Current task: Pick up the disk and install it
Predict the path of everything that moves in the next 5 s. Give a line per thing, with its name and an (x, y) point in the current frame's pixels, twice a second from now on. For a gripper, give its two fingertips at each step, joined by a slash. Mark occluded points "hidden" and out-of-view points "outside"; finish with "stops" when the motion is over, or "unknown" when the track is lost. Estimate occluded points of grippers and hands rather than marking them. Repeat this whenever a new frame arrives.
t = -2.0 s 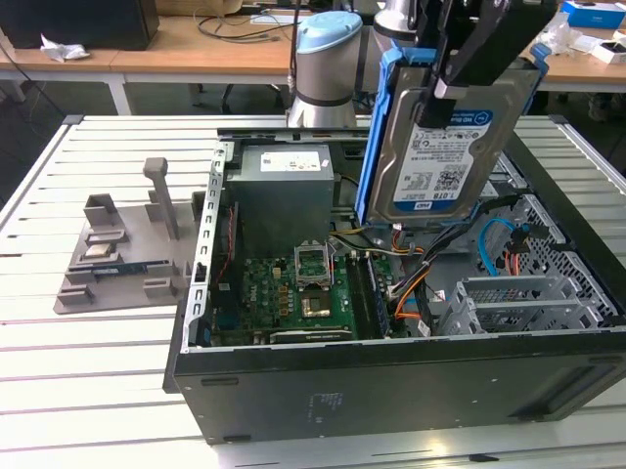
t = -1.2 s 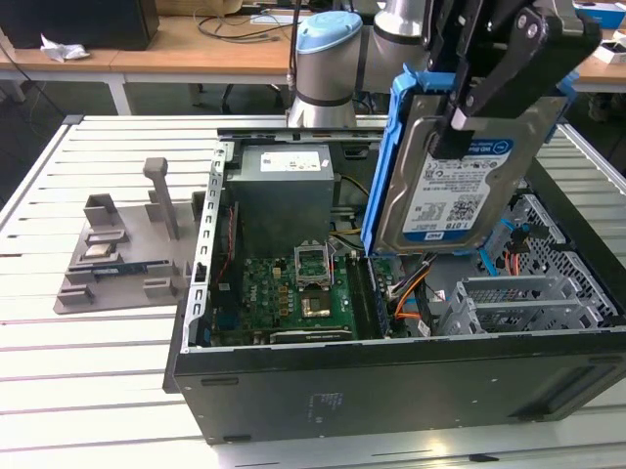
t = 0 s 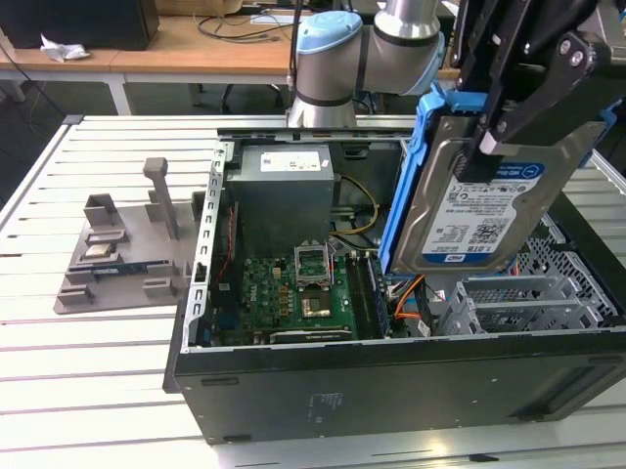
hard disk in blue caddy: (482, 185) (498, 185) (509, 185) (513, 188) (516, 191) (520, 191) (528, 193) (539, 196) (543, 198) (545, 200) (547, 205)
gripper: (462, 159)/(475, 185) (482, 160)/(495, 186) (493, 161)/(508, 186) (495, 160)/(509, 186) (499, 168)/(514, 194) (503, 166)/(517, 193) (512, 168)/(527, 195) (523, 171)/(538, 198) (528, 173)/(544, 200) (530, 175)/(546, 202) (531, 181)/(546, 207)

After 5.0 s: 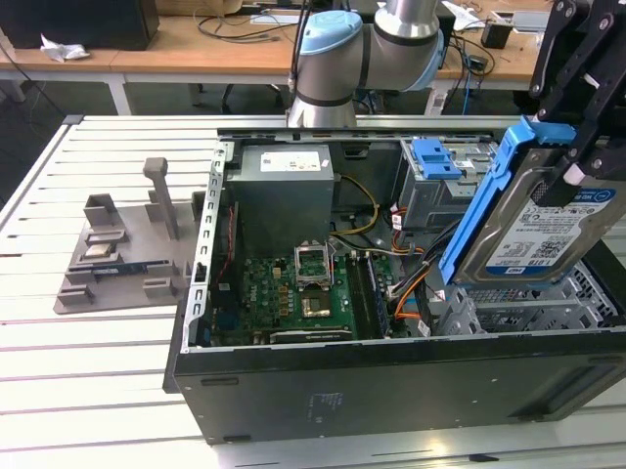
hard disk in blue caddy: (547, 205) (557, 209) (565, 213) (570, 216) (574, 220) (579, 223) (577, 224) (574, 225) (572, 226) (569, 230) (565, 237)
gripper: (531, 181)/(546, 207) (540, 184)/(556, 211) (552, 188)/(568, 214) (559, 193)/(575, 219) (565, 198)/(581, 224) (565, 198)/(581, 224) (566, 199)/(582, 225) (567, 200)/(583, 226) (558, 200)/(573, 225) (549, 206)/(563, 231) (545, 212)/(559, 237)

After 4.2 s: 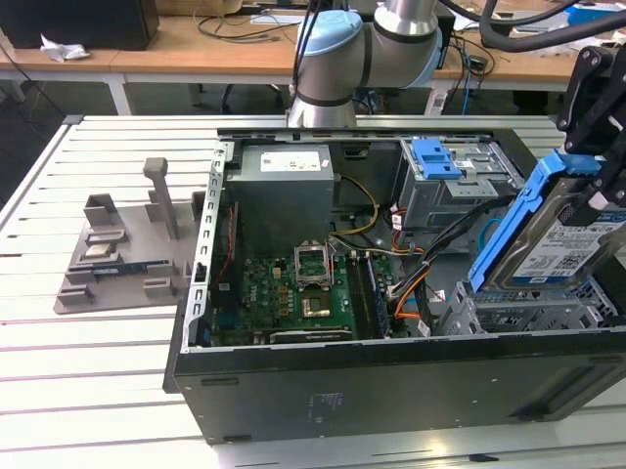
hard disk in blue caddy: (571, 227) (567, 233) (563, 239) (559, 246) (557, 250) (555, 253) (554, 255) (548, 263) (521, 293) (509, 307) (508, 309)
gripper: (553, 203)/(568, 227) (546, 210)/(561, 234) (543, 215)/(557, 239) (540, 219)/(554, 243) (538, 222)/(552, 246) (536, 225)/(549, 249) (535, 227)/(548, 251) stops

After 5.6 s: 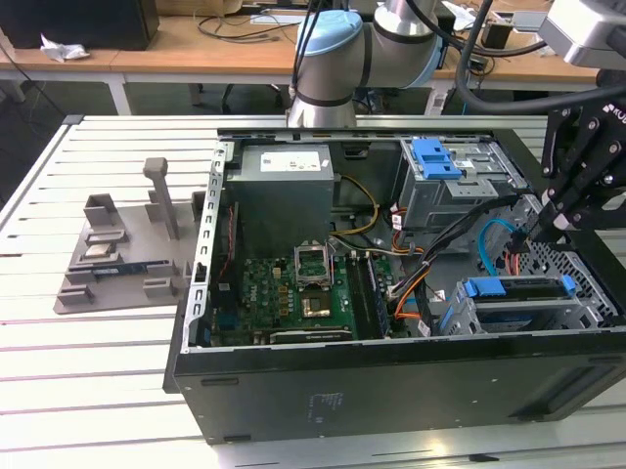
gripper: (537, 237)/(542, 245) (539, 241)/(539, 242) (539, 241)/(539, 242) (539, 242)/(539, 242) (550, 239)/(550, 240) (559, 235)/(560, 235) (568, 231)/(569, 231) (572, 227)/(573, 228) (567, 223)/(567, 224) (564, 221)/(564, 222) (560, 221)/(560, 221)

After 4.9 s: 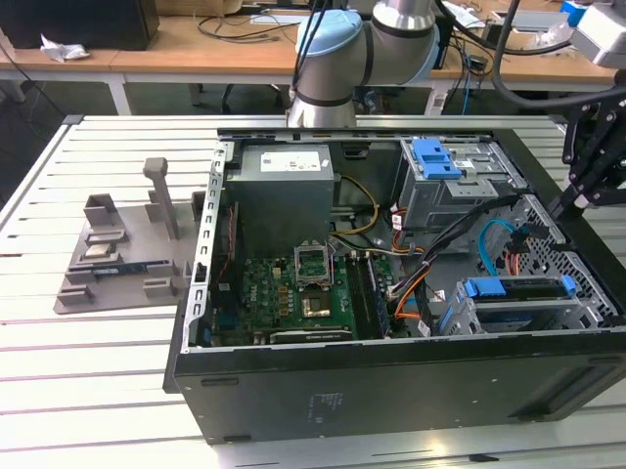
gripper: (561, 221)/(561, 221) (555, 221)/(555, 221) (550, 222)/(551, 222) (545, 220)/(545, 220) (544, 221)/(544, 221) (540, 214)/(548, 228) (539, 217)/(550, 235) (534, 222)/(544, 240) (531, 228)/(541, 246) stops

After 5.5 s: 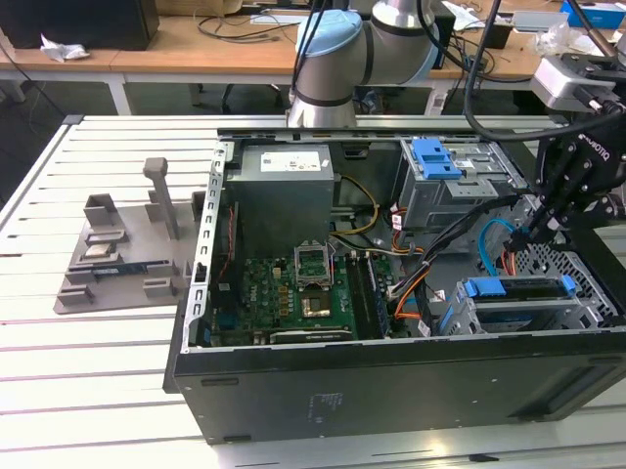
gripper: (534, 236)/(537, 241) (534, 236)/(537, 241) (528, 236)/(530, 241) (520, 238)/(522, 242) (515, 239)/(518, 244) (514, 241)/(517, 246) (514, 243)/(516, 247) (514, 244)/(516, 249) (515, 247)/(517, 251) stops

